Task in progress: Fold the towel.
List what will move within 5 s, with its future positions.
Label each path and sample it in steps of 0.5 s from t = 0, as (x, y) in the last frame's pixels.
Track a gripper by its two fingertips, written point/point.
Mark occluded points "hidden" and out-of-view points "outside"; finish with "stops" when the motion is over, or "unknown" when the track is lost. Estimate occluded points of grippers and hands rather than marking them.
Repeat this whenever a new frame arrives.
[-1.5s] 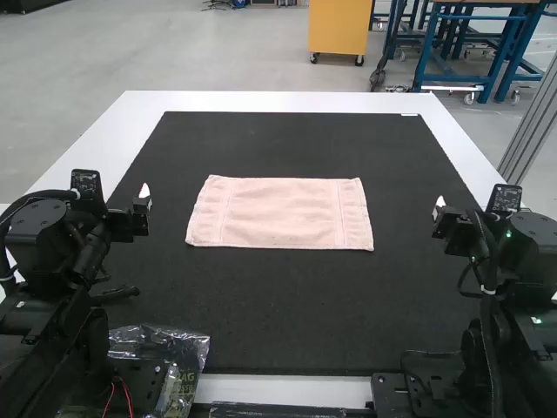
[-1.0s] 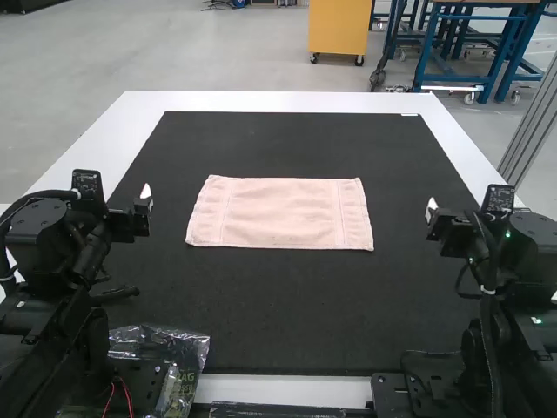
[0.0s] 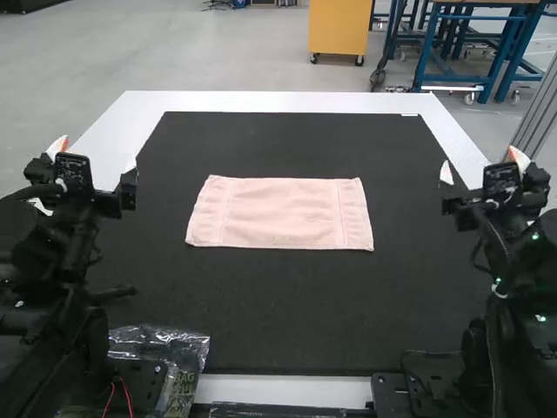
robot's left gripper: (68, 147)/(126, 155) (99, 96)/(148, 96) (146, 170)/(182, 166) (156, 189)/(189, 185) (167, 187)/(197, 187) (174, 181)/(203, 182) (181, 185)/(209, 188) (186, 189)/(205, 192) (201, 189)/(201, 189) (198, 179)/(198, 179) (190, 192)/(190, 192)
robot's right gripper: (453, 167)/(512, 152) (430, 124)/(477, 121) (421, 133)/(465, 130) (389, 180)/(424, 178) (365, 184)/(395, 182) (357, 192)/(385, 189) (349, 191)/(376, 188) (357, 193)/(368, 191) (361, 191)/(361, 191) (370, 187)/(370, 187) (373, 196)/(373, 196)

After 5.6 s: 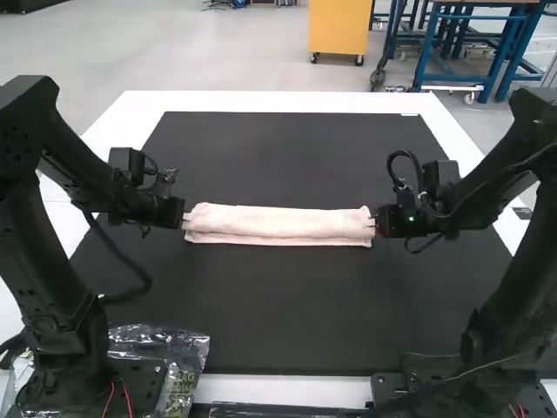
pink towel: (278, 225) (278, 226) (278, 226) (281, 226) (288, 225) (294, 224) (275, 225) (265, 224) stops
robot's left gripper: (186, 218)/(191, 218) (150, 205)/(181, 204) (151, 196)/(180, 192) (151, 188)/(180, 184) (149, 184)/(178, 179) (148, 181)/(178, 177) (150, 189)/(179, 187) (150, 194)/(180, 193) (135, 183)/(167, 181) (131, 177)/(163, 174) (139, 182)/(170, 180)
robot's right gripper: (367, 225)/(379, 224) (359, 225)/(386, 224) (351, 223)/(377, 222) (359, 229)/(359, 229) (398, 213)/(398, 213) (330, 206)/(331, 206) (277, 209)/(277, 209) (251, 207)/(251, 207) (214, 194)/(229, 195) (237, 172)/(237, 172) (246, 215)/(246, 215)

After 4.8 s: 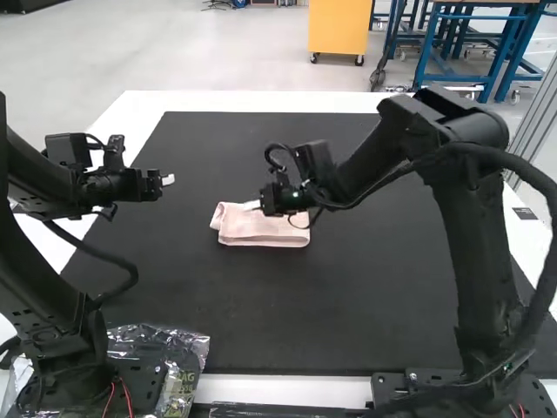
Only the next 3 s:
robot's left gripper: (139, 180)/(170, 178) (140, 184)/(171, 181) (135, 158)/(167, 154) (133, 69)/(169, 66) (45, 22)/(104, 26) outside/(63, 41) (80, 154)/(132, 155)
robot's right gripper: (246, 208)/(246, 208) (247, 225)/(247, 225) (240, 174)/(260, 177) outside outside (547, 40)/outside (456, 173)/(511, 175)

